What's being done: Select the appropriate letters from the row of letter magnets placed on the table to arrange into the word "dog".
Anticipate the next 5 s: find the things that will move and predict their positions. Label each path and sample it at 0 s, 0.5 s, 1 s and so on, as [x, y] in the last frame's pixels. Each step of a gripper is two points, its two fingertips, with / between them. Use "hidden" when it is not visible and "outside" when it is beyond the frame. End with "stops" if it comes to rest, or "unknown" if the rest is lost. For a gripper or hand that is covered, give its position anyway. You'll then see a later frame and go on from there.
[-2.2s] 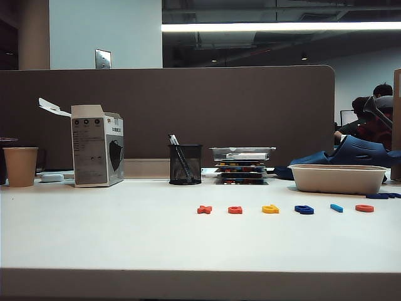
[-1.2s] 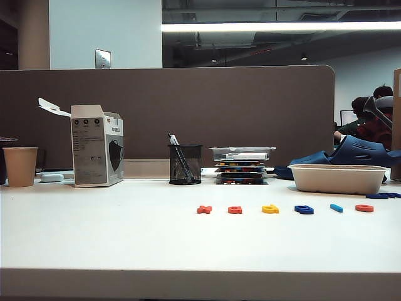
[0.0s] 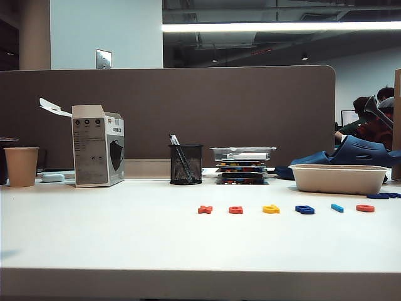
robot's right gripper: outside outside outside outside outside outside [352, 13]/[353, 13] [271, 131]/[292, 135] [257, 179]/[285, 184] [257, 195]/[284, 199] [255, 205]/[283, 209]

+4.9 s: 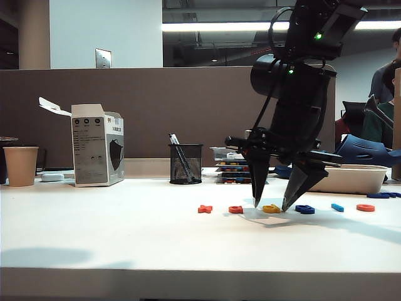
yellow letter d magnet: [271, 209] [271, 209] [271, 209] [274, 209] [276, 209] [277, 207] [275, 199] [243, 206] [212, 210] [210, 225] [197, 225]
robot's right gripper: [255, 204]/[283, 208] [254, 205]/[281, 209] [260, 207]/[285, 210] [268, 209]/[282, 210] [268, 209]/[282, 210] [270, 209]/[284, 211] [271, 196]/[286, 198] [235, 200]/[252, 203] [201, 203]/[218, 205] [204, 222]/[221, 224] [195, 219]/[231, 223]

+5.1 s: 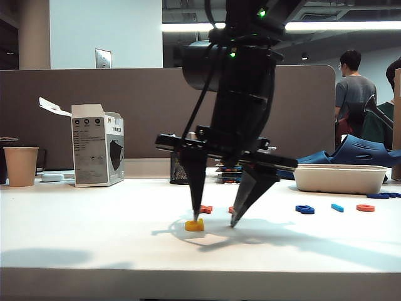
red letter o magnet: [365, 208] [365, 208] [365, 208] [365, 208] [365, 208] [367, 208] [370, 208] [371, 208] [372, 208] [372, 209] [345, 189]
robot's right gripper: [197, 220]/[233, 224] [228, 158]/[260, 164] [319, 157]/[351, 158] [350, 172]/[381, 175] [352, 207]/[382, 209] [352, 207]/[381, 208] [361, 209]/[382, 209] [363, 209]/[380, 209] [364, 208]/[377, 209] [365, 208]/[378, 209] [362, 175]/[376, 176]

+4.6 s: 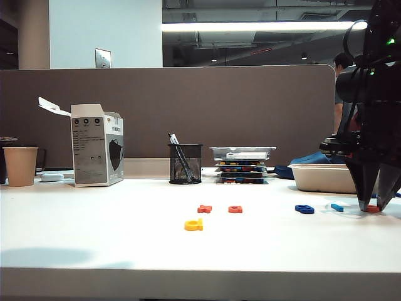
red letter o magnet: [372, 209] [341, 186] [304, 168] [267, 188] [244, 215] [239, 225] [240, 225] [238, 225] [236, 224] [239, 212] [246, 212]
robot's right gripper: [366, 209]/[379, 209] [357, 168]/[371, 169] [299, 167]/[313, 169] [246, 165]/[261, 168] [235, 213]/[252, 215] [231, 222]/[248, 224] [232, 223]/[249, 224] [225, 221]/[256, 225] [226, 222]/[258, 225] [229, 208]/[261, 211] [240, 208]/[254, 210]

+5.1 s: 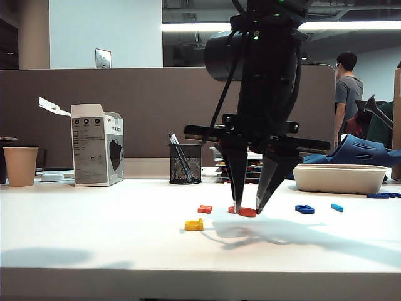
red letter o magnet: [247, 212] [244, 217] [239, 216] [230, 215] [219, 221] stops
dark blue letter g magnet: [305, 209] [305, 209] [305, 209] [305, 209] [305, 209] [305, 209] [305, 209] [305, 209] [308, 209] [292, 197] [280, 213]
robot's right gripper: [237, 208]/[257, 210] [231, 207]/[256, 210] [224, 214]/[259, 218] [222, 190]/[255, 196] [228, 185]/[261, 190] [286, 182]/[317, 183] [290, 206]/[319, 207] [292, 209]/[315, 210] [299, 209]/[310, 209] [288, 189]/[301, 191] [265, 200]/[279, 202]

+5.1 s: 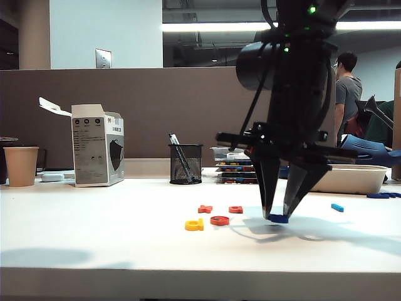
dark blue letter g magnet: [278, 219] [264, 223] [261, 224] [263, 219] [265, 220] [263, 212] [268, 212] [274, 226] [272, 226] stops
robot's right gripper: [268, 212]/[282, 213] [255, 217]/[268, 219] [253, 220]/[271, 222] [252, 220]/[282, 224] [253, 205]/[283, 209] [253, 214]/[283, 218] [256, 211]/[287, 214] [257, 221]/[287, 225] [250, 215]/[280, 220] [220, 170]/[247, 180] [205, 160]/[230, 171]

